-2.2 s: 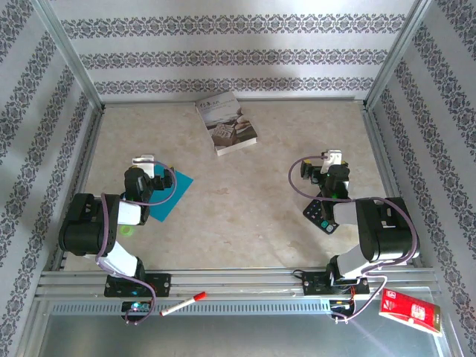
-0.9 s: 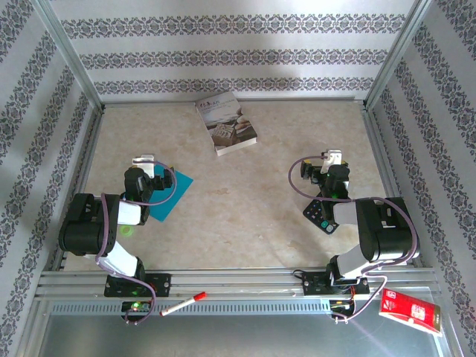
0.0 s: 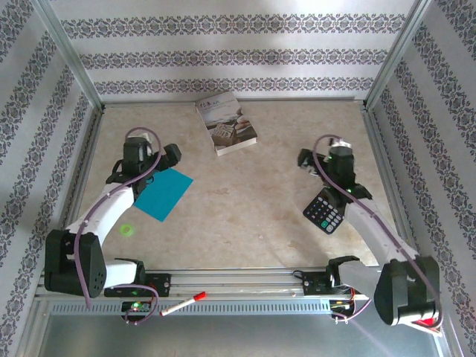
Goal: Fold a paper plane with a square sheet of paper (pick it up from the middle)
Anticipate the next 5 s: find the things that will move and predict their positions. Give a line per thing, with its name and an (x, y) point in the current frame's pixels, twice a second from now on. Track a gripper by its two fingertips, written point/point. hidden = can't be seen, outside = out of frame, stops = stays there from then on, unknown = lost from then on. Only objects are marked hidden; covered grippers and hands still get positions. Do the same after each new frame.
blue square paper sheet: (160, 191) (160, 191) (174, 191) (211, 192) (232, 193) (232, 193) (232, 194) (232, 194) (231, 194) (244, 198) (255, 203)
robot's left gripper: (153, 159)/(175, 150) (161, 193)/(185, 188) (180, 199)/(202, 197) (238, 206)/(260, 207) (221, 180)/(241, 193) (224, 185)/(240, 202) (225, 185)/(239, 203) (225, 186)/(239, 203) (226, 189)/(237, 201) (243, 197)/(247, 199) (251, 203)/(255, 201)
robot's right gripper: (306, 153)/(330, 161) (267, 168)/(292, 169) (268, 171)/(293, 172) (292, 164)/(317, 169) (290, 171)/(314, 176) (291, 171)/(315, 176) (291, 172)/(315, 177) (291, 173)/(315, 178) (291, 174)/(315, 179) (291, 175)/(315, 180) (271, 184)/(288, 186)

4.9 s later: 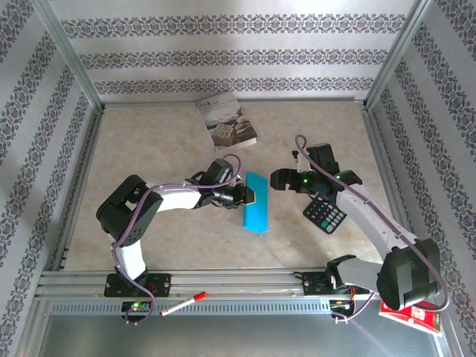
blue square paper sheet: (256, 202) (252, 206) (253, 207) (248, 207) (245, 206) (242, 205) (239, 205) (240, 205) (241, 205) (241, 207) (241, 209)
robot's left gripper: (252, 202)/(255, 200) (246, 207)/(251, 205) (246, 207)/(251, 205) (240, 206)/(251, 203) (236, 207)/(246, 206) (232, 206)/(249, 205) (223, 207)/(239, 206) (227, 207)/(240, 207) (232, 207)/(239, 208) (235, 210)/(238, 210) (235, 212)/(237, 212)
robot's right gripper: (273, 180)/(292, 183) (263, 198)/(269, 199) (259, 204)/(261, 205) (256, 205)/(257, 206) (253, 205)/(254, 205) (251, 204)/(252, 204) (249, 203)/(250, 203) (249, 202)/(249, 202) (248, 201)/(251, 202) (260, 201)/(266, 203) (259, 201)/(265, 202)

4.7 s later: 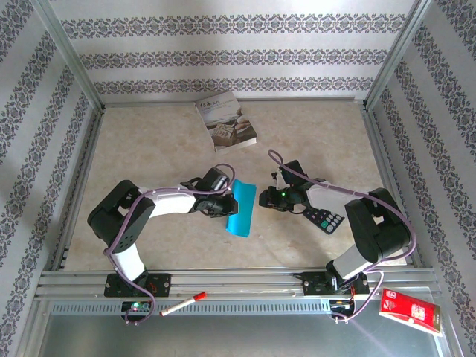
robot's right gripper: (260, 203)/(267, 205) (258, 199)/(264, 201) (253, 193)/(258, 194) (252, 192)/(257, 193) (252, 192)/(256, 193) (253, 192)/(256, 193) (253, 193)/(256, 193) (253, 192)/(256, 193) (251, 187)/(256, 188) (244, 203)/(248, 204) (244, 207)/(245, 207)

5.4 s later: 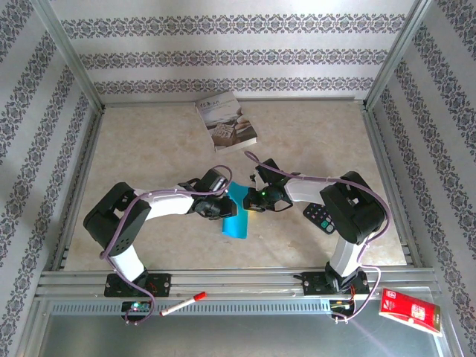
robot's right gripper: (245, 208)/(246, 209) (244, 208)/(245, 208) (244, 208)/(245, 208) (243, 207)/(246, 208) (256, 192)/(259, 193) (257, 195)/(260, 196) (252, 190)/(255, 191) (252, 190)/(255, 191) (246, 195)/(247, 196) (244, 209)/(244, 209) (244, 208)/(244, 208)

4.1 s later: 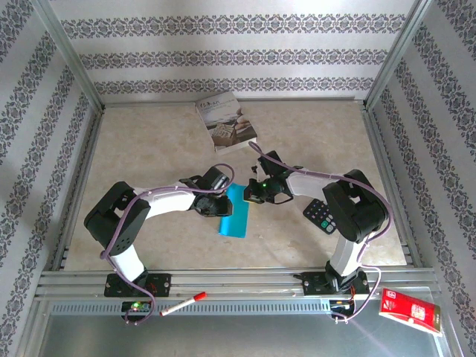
robot's right gripper: (245, 199)/(245, 199) (244, 209)/(244, 209) (244, 208)/(244, 208) (254, 192)/(254, 192) (255, 192)/(255, 192) (255, 192)/(255, 192) (255, 192)/(255, 192) (251, 194)/(251, 194) (240, 206)/(240, 206) (241, 209)/(241, 209) (241, 210)/(241, 210)

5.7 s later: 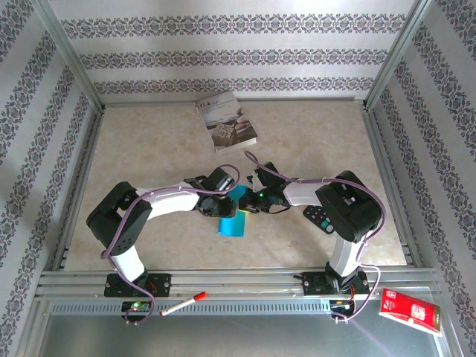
robot's left gripper: (223, 213)/(231, 213) (216, 202)/(229, 203) (226, 205)/(229, 205) (223, 204)/(226, 204) (228, 194)/(231, 194) (224, 188)/(228, 188) (224, 189)/(227, 188) (226, 195)/(229, 194) (218, 212)/(221, 211) (223, 224)/(225, 223) (220, 227)/(223, 226)

